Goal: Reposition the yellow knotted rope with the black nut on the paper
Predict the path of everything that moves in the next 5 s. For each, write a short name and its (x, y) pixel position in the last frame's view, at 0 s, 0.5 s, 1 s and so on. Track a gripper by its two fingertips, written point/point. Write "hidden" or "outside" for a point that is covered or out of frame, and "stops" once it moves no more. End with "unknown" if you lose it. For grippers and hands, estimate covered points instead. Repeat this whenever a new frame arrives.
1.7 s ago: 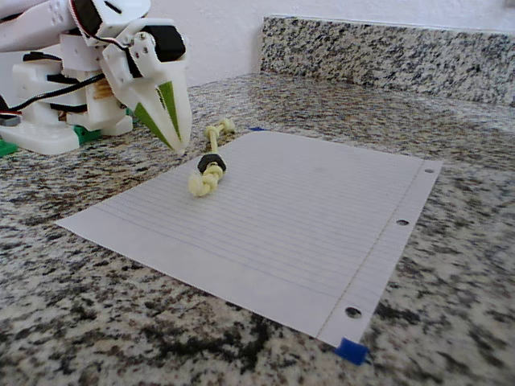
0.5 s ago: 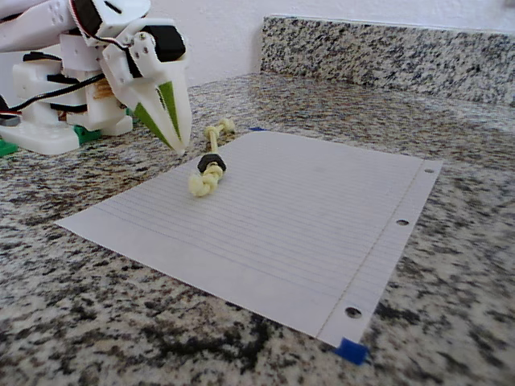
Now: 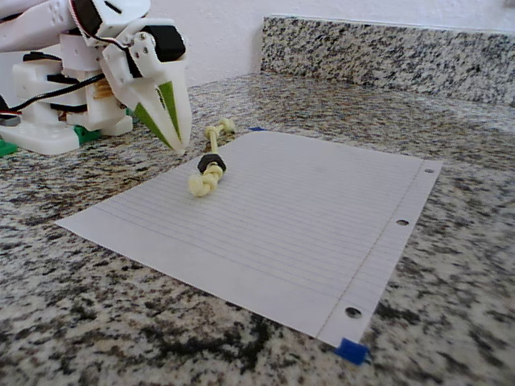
white gripper with green pads: (179, 154)/(184, 150) (182, 144)/(187, 140) (185, 133)/(191, 129) (188, 123)/(194, 119) (192, 104)/(199, 100) (194, 126)/(206, 123) (195, 160)/(214, 157) (195, 188)/(219, 186) (194, 192)/(215, 193) (193, 195)/(212, 196) (195, 189)/(213, 190)

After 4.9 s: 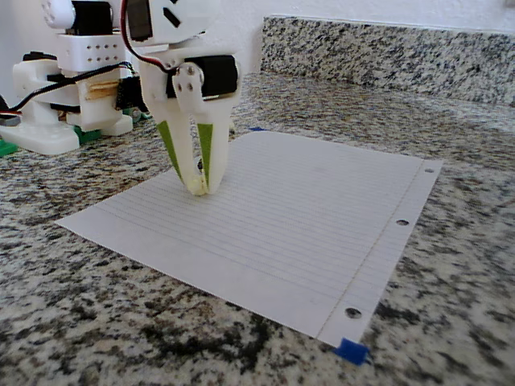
yellow knotted rope with black nut: (210, 159) (212, 151) (202, 144) (146, 140) (91, 137) (120, 130) (166, 132) (184, 141) (202, 151) (209, 166) (211, 176)
white gripper with green pads: (194, 193)/(212, 194) (199, 175)/(215, 174) (203, 161)/(216, 158) outside outside (247, 39)/(252, 32) (252, 48)/(257, 41) (261, 62)/(266, 56) (269, 77)/(274, 70) (275, 78)/(282, 69) (255, 86)/(268, 77)

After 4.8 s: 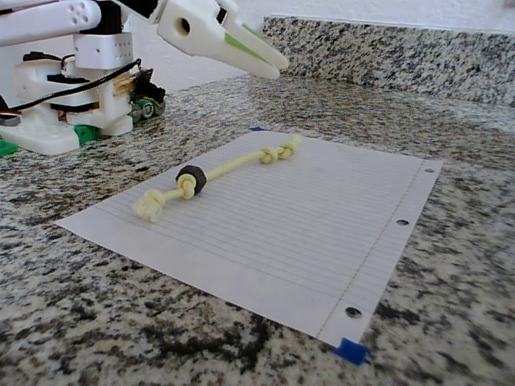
yellow knotted rope with black nut: (211, 176) (211, 176) (211, 176) (211, 176) (211, 176) (211, 176) (210, 177) (209, 178) (170, 145) (130, 112) (114, 111)
white gripper with green pads: (278, 76)/(287, 65) (221, 101)/(240, 94) (165, 126)/(193, 123) (142, 150)/(174, 150) (142, 173)/(172, 175) (142, 196)/(171, 199) (142, 204)/(169, 208) (142, 203)/(167, 207) outside outside outside

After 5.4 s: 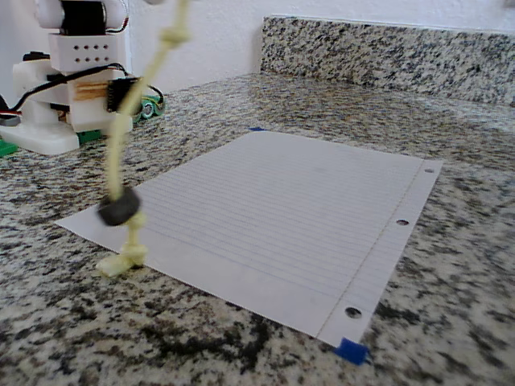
yellow knotted rope with black nut: (130, 149) (217, 169) (220, 168) (224, 168) (227, 172) (231, 173) (234, 173) stops
white gripper with green pads: (177, 0)/(191, 0) (273, 56)/(266, 63) (271, 73)/(266, 80) (270, 90)/(265, 98) (276, 90)/(263, 99) (279, 87)/(264, 99) (280, 83)/(267, 97) (271, 90)/(263, 100) (256, 103)/(256, 105) (241, 117)/(248, 110) (254, 132)/(261, 127)

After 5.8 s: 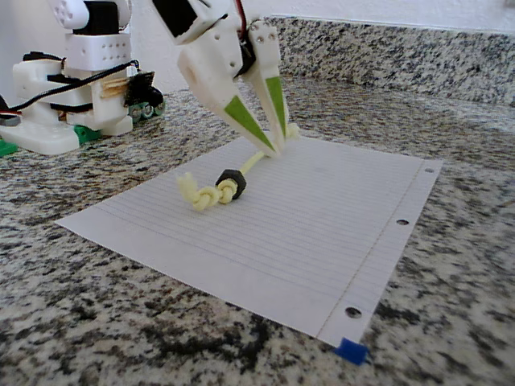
yellow knotted rope with black nut: (236, 173) (229, 176) (222, 179) (217, 181) (217, 181) (213, 180) (208, 179) (202, 179) stops
white gripper with green pads: (275, 158)/(282, 153) (263, 161)/(270, 156) (250, 164)/(258, 159) (237, 171)/(244, 167) (220, 185)/(228, 181) (210, 194)/(218, 190) (202, 202)/(210, 196) (193, 209)/(202, 203) (197, 178)/(206, 172) (204, 137)/(212, 133) (199, 136)/(206, 132)

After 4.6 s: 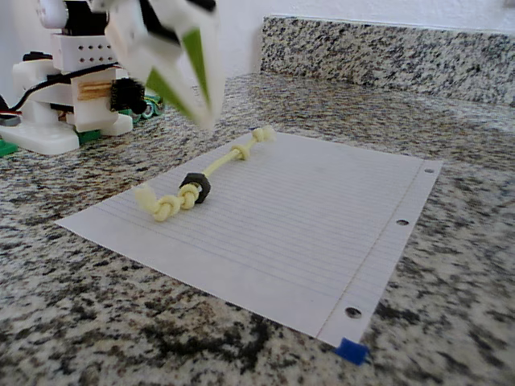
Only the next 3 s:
white gripper with green pads: (205, 129)/(213, 125) (197, 138)/(204, 134) (189, 146)/(194, 142) (182, 154)/(186, 150) stops

